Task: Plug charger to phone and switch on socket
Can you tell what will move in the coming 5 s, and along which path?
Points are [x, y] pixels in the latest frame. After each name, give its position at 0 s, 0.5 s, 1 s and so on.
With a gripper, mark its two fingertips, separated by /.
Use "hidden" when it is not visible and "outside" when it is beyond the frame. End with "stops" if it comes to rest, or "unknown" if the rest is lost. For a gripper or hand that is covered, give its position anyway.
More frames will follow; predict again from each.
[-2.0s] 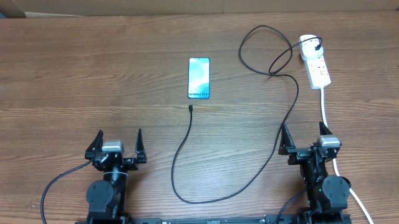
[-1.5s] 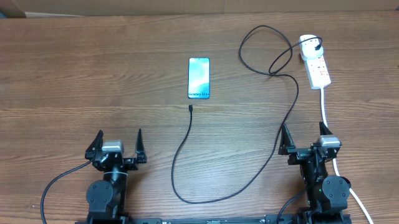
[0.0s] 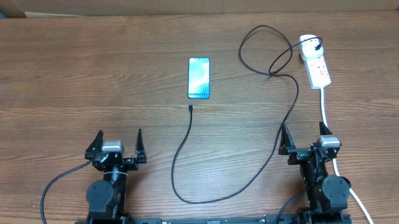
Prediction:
robot's left gripper: [103, 132]/[138, 131] [103, 132]/[138, 131] [116, 127]/[149, 131] [117, 126]/[152, 149] [104, 104]/[145, 127] [115, 90]/[150, 97] [144, 76]/[176, 71] [158, 70]/[193, 60] [180, 84]/[211, 78] [188, 81]/[216, 75] [186, 75]/[213, 70]

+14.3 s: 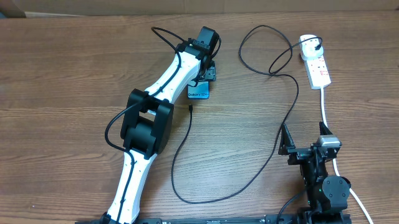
blue-screen smartphone: [198, 78] [198, 79] [198, 80] [199, 81] [199, 82] [200, 83] [199, 74] [200, 61] [204, 56] [202, 52] [200, 49]
robot's left gripper: [189, 78]/[208, 76] [189, 78]/[208, 77] [189, 79]/[207, 78] [189, 80]/[208, 79] [189, 81]/[207, 79] [191, 82]/[209, 80] [190, 73]/[207, 67] [195, 65]/[206, 53] [201, 60]/[207, 44] [199, 57]/[203, 39] [197, 54]/[202, 37]
robot's right gripper: [285, 126]/[319, 123] [285, 126]/[319, 123] [285, 126]/[319, 123] [285, 126]/[319, 123] [285, 126]/[319, 123] [285, 126]/[319, 123] [285, 126]/[319, 123] [285, 126]/[319, 123] [285, 126]/[319, 123] [283, 125]/[317, 121] [264, 145]/[285, 123]

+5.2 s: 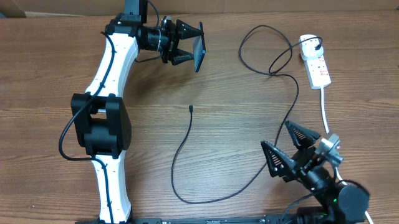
blue-screen smartphone: [199, 47] [199, 46] [199, 46] [200, 46] [201, 46] [203, 45] [217, 52] [224, 56] [226, 57] [230, 60] [230, 60]
robot's left gripper: [196, 53]/[201, 36] [195, 53]/[200, 35] [196, 53]/[201, 35] [198, 53]/[202, 34] [200, 53]/[203, 33] [201, 53]/[204, 33] [217, 61]/[222, 41] [221, 64]/[228, 45] [223, 65]/[230, 47] [228, 68]/[237, 51] [228, 68]/[237, 51]
robot's right gripper: [264, 140]/[287, 121] [249, 104]/[264, 88] [235, 102]/[257, 105] [247, 96]/[273, 102] [248, 96]/[274, 102] [231, 87]/[253, 87] [211, 78]/[238, 77] [218, 70]/[244, 74] [221, 68]/[240, 72] stops

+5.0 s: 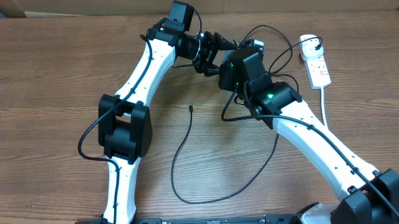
robot's left gripper: [228, 68]/[237, 51] [228, 68]/[237, 51] [228, 68]/[237, 51] [228, 68]/[237, 51] [228, 68]/[237, 51] [228, 68]/[237, 51] [228, 68]/[237, 51] [228, 68]/[237, 50] [229, 67]/[238, 50] [229, 67]/[241, 46] [226, 66]/[240, 41]
robot's right gripper: [224, 69]/[237, 72] [226, 68]/[239, 70] [226, 68]/[237, 71] [227, 68]/[238, 70] [227, 64]/[237, 67] [228, 66]/[237, 68] [228, 66]/[236, 67] [231, 66]/[236, 67] [234, 67]/[236, 68] stops

